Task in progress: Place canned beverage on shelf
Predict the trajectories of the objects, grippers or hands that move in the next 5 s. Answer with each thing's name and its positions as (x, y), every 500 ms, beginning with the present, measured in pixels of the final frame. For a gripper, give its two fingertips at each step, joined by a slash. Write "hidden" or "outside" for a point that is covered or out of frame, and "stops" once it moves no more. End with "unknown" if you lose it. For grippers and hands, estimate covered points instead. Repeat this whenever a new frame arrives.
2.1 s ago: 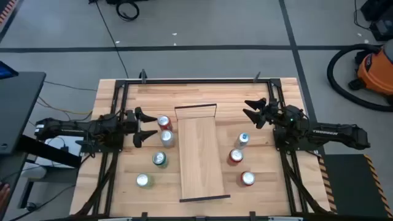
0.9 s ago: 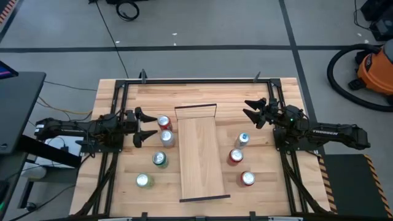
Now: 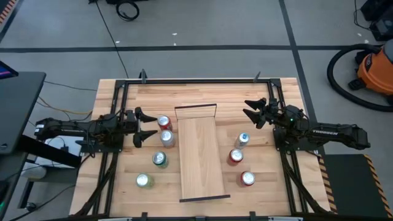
robot's left gripper: (158, 120)/(158, 132) (158, 120)/(158, 132) (147, 104)/(147, 117) (146, 104)/(142, 112) (140, 100)/(134, 109) (141, 101)/(134, 109) (141, 100)/(134, 106) (148, 94)/(146, 99) (151, 90)/(152, 94) (155, 89)/(158, 96) (153, 86)/(157, 93)
robot's right gripper: (243, 108)/(245, 100) (243, 108)/(245, 100) (243, 108)/(245, 100) (244, 106)/(246, 98) (253, 101)/(249, 96) (256, 95)/(251, 93) (256, 92)/(250, 93) (243, 93)/(243, 92) (239, 85)/(239, 82) (235, 98)/(239, 89) (241, 124)/(244, 112)

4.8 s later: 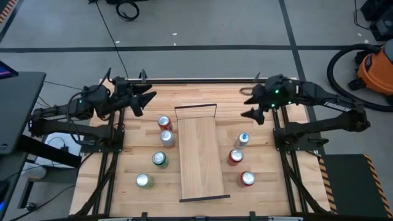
slim silver can with blue tab: (242, 141) (242, 141) (242, 141) (241, 140) (241, 140) (241, 140) hidden hidden (212, 122) (206, 122) (206, 123)
robot's left gripper: (153, 86)/(157, 92) (153, 86)/(157, 93) (153, 88)/(158, 94) (153, 89)/(158, 94) (153, 89)/(158, 94) (153, 89)/(158, 95) (153, 89)/(158, 94) (153, 89)/(157, 94) (163, 103)/(167, 108) (155, 109)/(159, 117) (153, 109)/(157, 119)
robot's right gripper: (240, 116)/(243, 105) (244, 138)/(244, 124) (242, 143)/(241, 128) (242, 146)/(241, 132) (244, 148)/(244, 135) (244, 144)/(244, 135) (239, 134)/(243, 127) (228, 130)/(231, 121) (219, 127)/(219, 118) (209, 126)/(209, 117) (210, 127)/(210, 118)

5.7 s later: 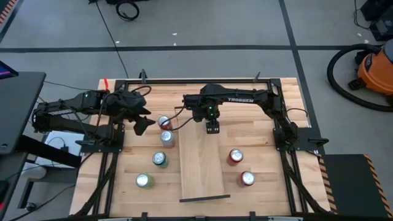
slim silver can with blue tab: (207, 123) hidden hidden hidden hidden hidden (194, 125) (184, 124) (190, 124) (196, 124) (200, 124)
robot's left gripper: (151, 113)/(156, 122) (151, 113)/(156, 122) (151, 113)/(156, 122) (151, 113)/(156, 122) (151, 113)/(156, 122) (151, 113)/(156, 122) (151, 113)/(156, 122) (151, 114)/(156, 123) (157, 115)/(161, 124) (163, 121)/(166, 130) (155, 118)/(157, 125)
robot's right gripper: (213, 128)/(213, 119) (215, 130)/(214, 120) (213, 129)/(213, 117) (214, 126)/(213, 113) (211, 126)/(210, 114) (208, 128)/(207, 118) (196, 127)/(196, 117) (188, 125)/(189, 115) (191, 124)/(193, 114) (198, 125)/(199, 115) (201, 125)/(202, 115)

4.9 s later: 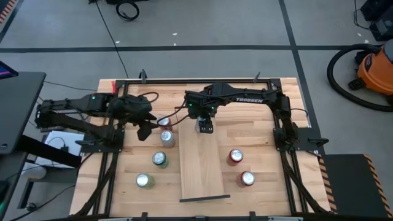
slim silver can with blue tab: (200, 124) (200, 123) (200, 123) (199, 124) (196, 124) (193, 123) (189, 122) (188, 123) stops
robot's right gripper: (202, 125)/(202, 115) (200, 126)/(200, 113) (207, 125)/(207, 112) (206, 128)/(206, 119) (201, 128)/(203, 120) (197, 127)/(200, 119) (193, 126)/(196, 118) (192, 127)/(194, 119) (189, 127)/(191, 119) (205, 133)/(206, 125) (215, 140)/(217, 132)

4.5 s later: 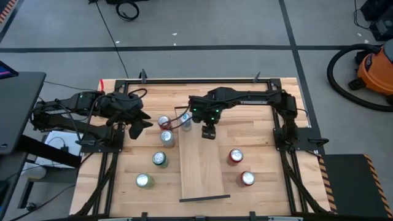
red soda can: (235, 157) (235, 157) (235, 157) (235, 157) (235, 157) (232, 149) (225, 133) (212, 120) (205, 121) stops
robot's right gripper: (206, 133)/(207, 125) (216, 141)/(218, 133) (225, 155)/(229, 144) (230, 161)/(237, 147) (232, 166)/(240, 152) (233, 162)/(239, 151) (223, 138)/(229, 127) (210, 126)/(215, 115) (209, 127)/(209, 114) (211, 127)/(207, 114) (213, 128)/(209, 116)

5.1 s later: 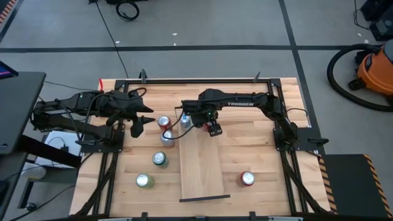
robot's right gripper: (213, 129)/(209, 116) (212, 131)/(209, 117) (214, 126)/(210, 111) (214, 129)/(210, 115) (210, 128)/(207, 112) (207, 127)/(207, 111) (216, 125)/(219, 110) (213, 131)/(217, 119) (212, 130)/(213, 117) (214, 129)/(212, 115) (213, 134)/(219, 123)

